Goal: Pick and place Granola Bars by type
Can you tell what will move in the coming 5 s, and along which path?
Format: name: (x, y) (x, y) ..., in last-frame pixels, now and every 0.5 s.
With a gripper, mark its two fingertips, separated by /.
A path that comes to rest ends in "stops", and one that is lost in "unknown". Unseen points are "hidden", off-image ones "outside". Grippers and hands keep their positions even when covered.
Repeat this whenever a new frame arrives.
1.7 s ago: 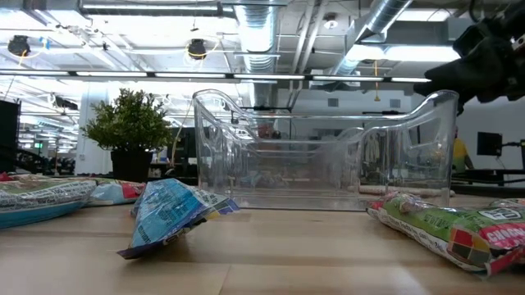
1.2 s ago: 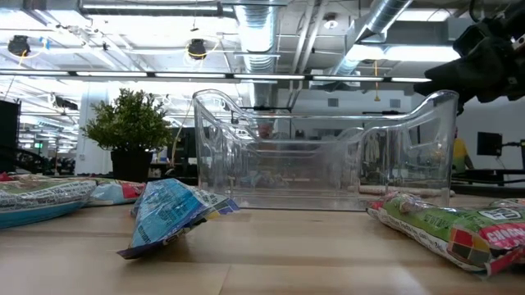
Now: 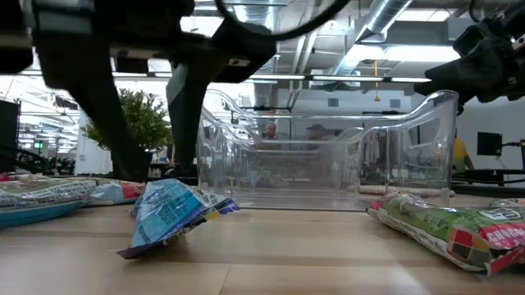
blue granola bar: (175, 216) (177, 216) (170, 211) (197, 110) hidden hidden hidden hidden hidden (250, 77) (254, 106)
robot's left gripper: (182, 171)/(135, 178) (184, 200)/(125, 216) (154, 211)/(136, 216) (183, 151)/(175, 153) outside outside outside (277, 44)/(278, 43) (249, 71)/(250, 70) (250, 72)/(252, 71) (259, 103)/(260, 102)

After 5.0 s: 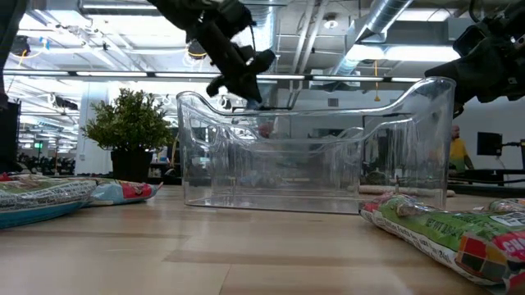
blue granola bar: (254, 106) (257, 120) (260, 135) (259, 139) (260, 147) (264, 177) stops
robot's left gripper: (259, 103)/(260, 102) (268, 128)/(270, 127) (264, 137)/(266, 137) (262, 145)/(263, 144) (261, 145)/(266, 143) (264, 143)/(271, 140) (285, 103)/(291, 99) (301, 43)/(305, 37) outside outside outside

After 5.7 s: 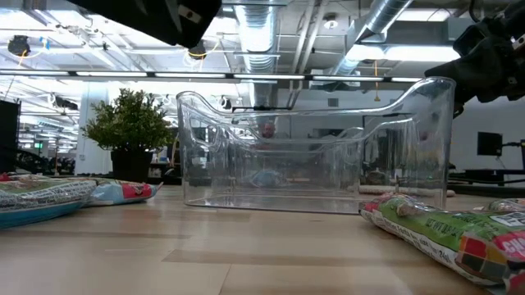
robot's left gripper: (176, 38)/(148, 26) (252, 75)/(231, 68) (432, 52)/(438, 40) (436, 96)/(447, 92) (420, 110)/(429, 108) (412, 117)/(420, 115) (419, 70)/(427, 64) (373, 32)/(378, 22) (244, 57)/(243, 48) (151, 84)/(151, 76) (96, 97)/(100, 90)

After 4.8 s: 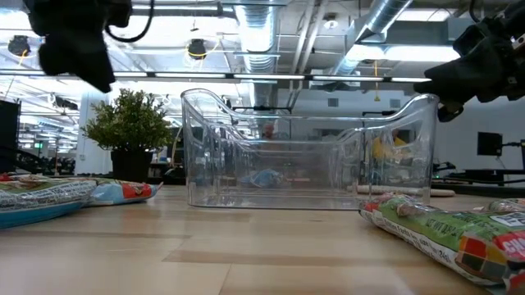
red multicoloured granola bar: (25, 184) (25, 184) (25, 184) (25, 184) (25, 184) (25, 184) (24, 184) (23, 184) (45, 180) (100, 151) (150, 93)
robot's left gripper: (109, 91)/(111, 84) (94, 111)/(101, 106) (49, 137)/(59, 135) (46, 138)/(68, 136) (41, 165)/(65, 167) (41, 169)/(66, 171) (19, 198)/(46, 200) (21, 202)/(44, 204) (38, 199)/(47, 200) (108, 169)/(114, 168) (167, 107)/(171, 103)

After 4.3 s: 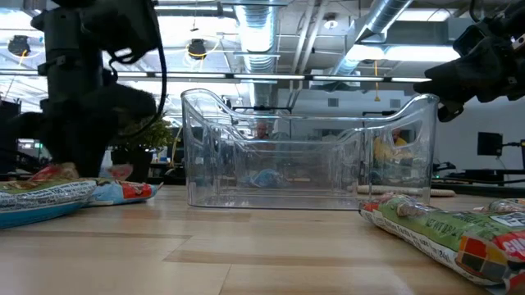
red multicoloured granola bar: (80, 175) (130, 116) (180, 58) (205, 44) (224, 41) (245, 41) (262, 61) (259, 102) (246, 136) (246, 166) (251, 183)
robot's left gripper: (82, 187)/(89, 186) (148, 133)/(153, 130) (190, 66)/(194, 61) (206, 37)/(208, 31) (220, 35)/(223, 29) (258, 48)/(262, 44) (265, 50)/(269, 46) (264, 110)/(268, 108) (246, 147)/(251, 146) (243, 149)/(248, 147) (242, 149)/(254, 145)

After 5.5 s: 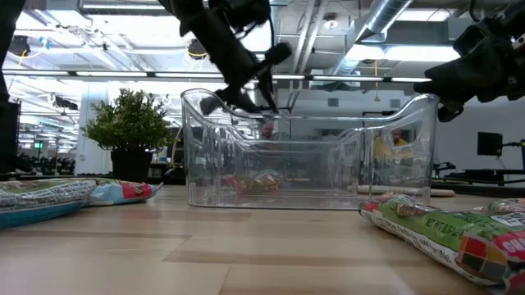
robot's left gripper: (267, 121)/(277, 115) (278, 49)/(287, 40) (283, 41)/(291, 31) (239, 19)/(243, 6) (162, 28)/(163, 12) (144, 50)/(146, 36) (103, 107)/(110, 95) (88, 130)/(95, 121) (89, 143)/(100, 132) (97, 149)/(113, 132) (90, 158)/(107, 146)

